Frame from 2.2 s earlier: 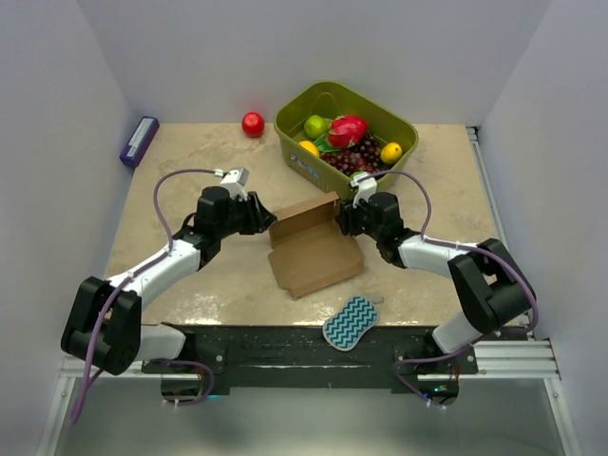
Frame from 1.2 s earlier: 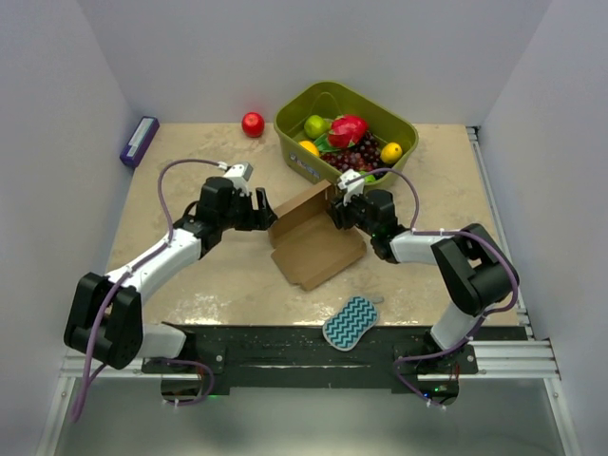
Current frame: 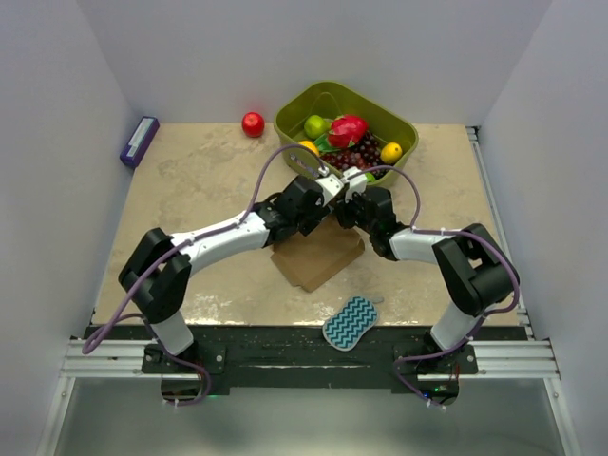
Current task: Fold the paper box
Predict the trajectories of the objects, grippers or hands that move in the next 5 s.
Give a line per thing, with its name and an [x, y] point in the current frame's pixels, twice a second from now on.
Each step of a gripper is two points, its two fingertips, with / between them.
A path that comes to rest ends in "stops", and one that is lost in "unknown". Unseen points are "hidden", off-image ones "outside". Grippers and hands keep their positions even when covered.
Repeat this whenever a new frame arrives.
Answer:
brown cardboard box: [313, 237] [317, 250] [322, 267] [317, 279] [315, 281] [316, 280] [317, 280] [317, 279] [317, 279] [319, 278] [320, 275]
robot's left gripper: [291, 199]/[308, 216] [292, 212]/[297, 218] [300, 226]/[304, 234] [293, 241]/[297, 249] [292, 240]/[296, 247] [293, 239]/[297, 247] [293, 239]/[297, 246] [293, 239]/[297, 246] [294, 238]/[297, 246] [299, 238]/[302, 246] [302, 238]/[305, 246]
robot's right gripper: [332, 208]/[336, 206] [336, 206]/[349, 201] [361, 223]/[378, 222] [347, 239]/[361, 236] [338, 245]/[350, 241] [334, 245]/[346, 239] [333, 240]/[342, 234] [331, 237]/[335, 234] [334, 234]/[336, 233] [341, 232]/[343, 231] [345, 231]/[347, 231]

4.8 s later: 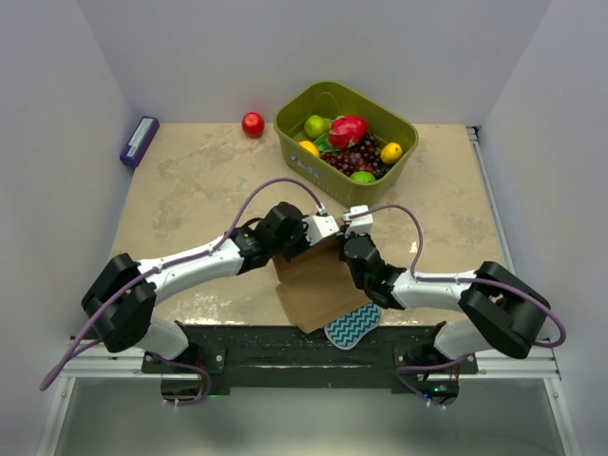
brown cardboard box: [320, 276] [319, 272] [309, 252] [287, 226] [287, 221] [286, 215] [295, 206] [296, 220] [293, 243] [299, 246] [305, 248]
robot's left gripper: [301, 238]/[305, 246] [297, 233]/[301, 240] [276, 221]/[282, 227] [241, 206]/[248, 208] [243, 208]/[250, 210] [244, 205]/[251, 207] [227, 190]/[257, 198] [249, 155]/[274, 178] [265, 176]/[279, 204] [280, 196]/[285, 209] [290, 210]/[290, 210]
robot's right gripper: [345, 231]/[347, 230] [344, 232]/[356, 230] [339, 210]/[367, 210] [342, 214]/[363, 217] [316, 231]/[334, 232] [313, 235]/[319, 235] [325, 225]/[326, 225] [328, 215]/[328, 215] [327, 235]/[327, 235] [324, 241]/[324, 241] [324, 235]/[342, 217]

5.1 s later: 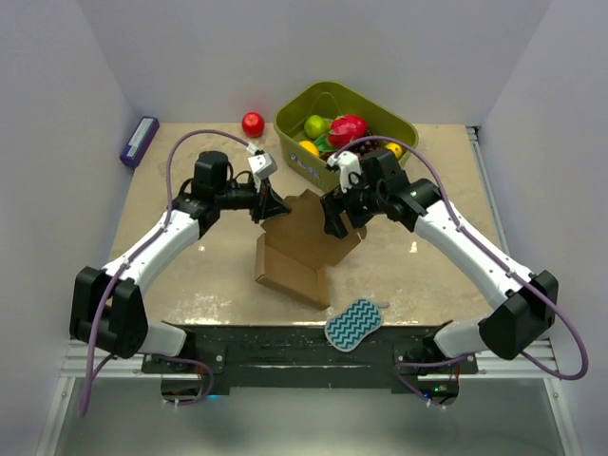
brown cardboard box: [306, 249] [314, 223] [321, 226] [328, 229] stops
teal zigzag sponge: [353, 325] [353, 325] [353, 325] [353, 325] [353, 325] [353, 325] [345, 321] [337, 320] [322, 264] [325, 231] [328, 243]
robot's left gripper: [291, 208]/[291, 208] [293, 190]/[293, 190] [287, 191]/[294, 200] [266, 181]/[287, 197] [230, 169]/[259, 177] [227, 184]/[256, 191] stops
robot's right gripper: [327, 228]/[348, 211] [348, 197]/[381, 185] [350, 202]/[382, 191] [349, 218]/[378, 211] [346, 305]/[371, 306] [350, 316]/[371, 327] [351, 318]/[365, 327] [349, 321]/[349, 321] [338, 262]/[338, 262] [333, 218]/[333, 218] [331, 228]/[331, 228]

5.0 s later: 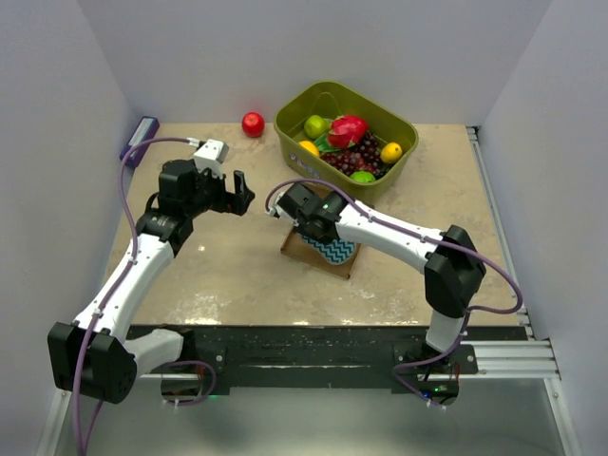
brown cardboard box: [328, 229] [328, 229] [328, 229] [328, 229] [328, 229] [328, 229] [327, 228] [327, 227] [326, 226] [319, 227] [313, 230]
robot's left gripper: [224, 185]/[253, 193] [224, 185]/[253, 193] [224, 185]/[253, 194] [244, 188]/[269, 200] [274, 193]/[293, 208] [283, 184]/[300, 199] [295, 189]/[303, 198] [301, 193]/[302, 195] [303, 192]/[303, 192] [282, 194]/[282, 194] [279, 199]/[279, 199]
robot's right gripper: [330, 229]/[330, 228] [329, 231]/[329, 231] [319, 239]/[326, 220] [332, 213]/[354, 200] [363, 220]/[390, 215] [362, 216]/[387, 212] [367, 218]/[381, 216] [372, 218]/[378, 217] [371, 218]/[371, 218] [352, 207]/[353, 207] [348, 209]/[348, 209]

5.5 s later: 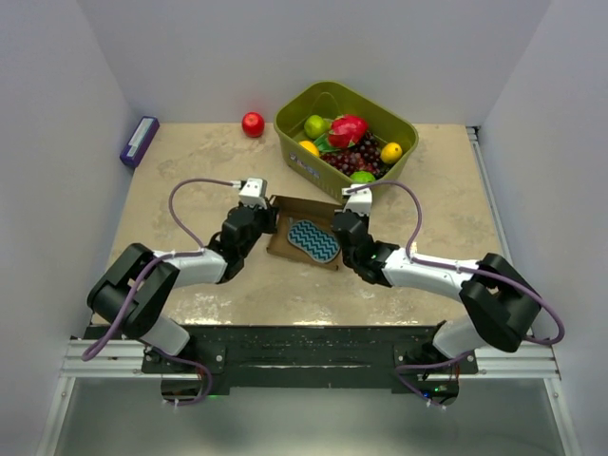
brown cardboard box: [307, 232] [304, 229] [301, 234] [304, 244] [305, 250] [306, 255] [307, 259] stops
teal zigzag sponge: [313, 240] [312, 236] [310, 239] [312, 249] [313, 253] [314, 259] [315, 265] [315, 265] [315, 265] hidden hidden
robot's left gripper: [278, 207]/[278, 207] [277, 212]/[277, 212] [275, 219]/[275, 219] [273, 229]/[273, 229] [274, 230]/[274, 230] [273, 237]/[273, 237] [258, 255]/[273, 259] [254, 259]/[272, 264] [258, 228]/[276, 233] [291, 241]/[301, 245] [290, 261]/[299, 264]
robot's right gripper: [347, 216]/[348, 216] [345, 213]/[345, 213] [339, 225]/[347, 226] [329, 239]/[359, 238] [328, 254]/[354, 245] [318, 228]/[341, 225] [311, 245]/[332, 243] [312, 253]/[333, 251] [315, 249]/[336, 246] [317, 254]/[336, 252] [318, 268]/[336, 266]

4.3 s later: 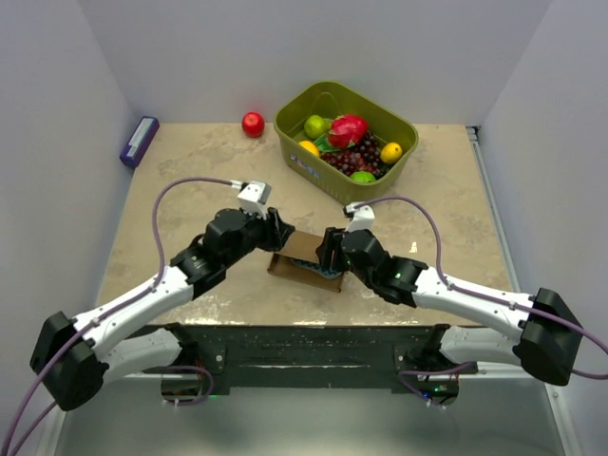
robot's left gripper: [283, 223]/[294, 227] [289, 259]/[298, 262] [290, 266]/[298, 269] [289, 270]/[297, 273] [290, 270]/[299, 273] [288, 262]/[303, 268] [266, 240]/[286, 244] [261, 244]/[281, 246] [260, 248]/[280, 250] [258, 256]/[277, 257] [266, 265]/[282, 262]
robot's right gripper: [317, 250]/[336, 247] [319, 265]/[337, 263] [319, 273]/[336, 271] [318, 274]/[337, 272] [321, 278]/[339, 275] [321, 274]/[344, 271] [332, 271]/[353, 272] [330, 272]/[346, 275] [337, 269]/[343, 271] stops

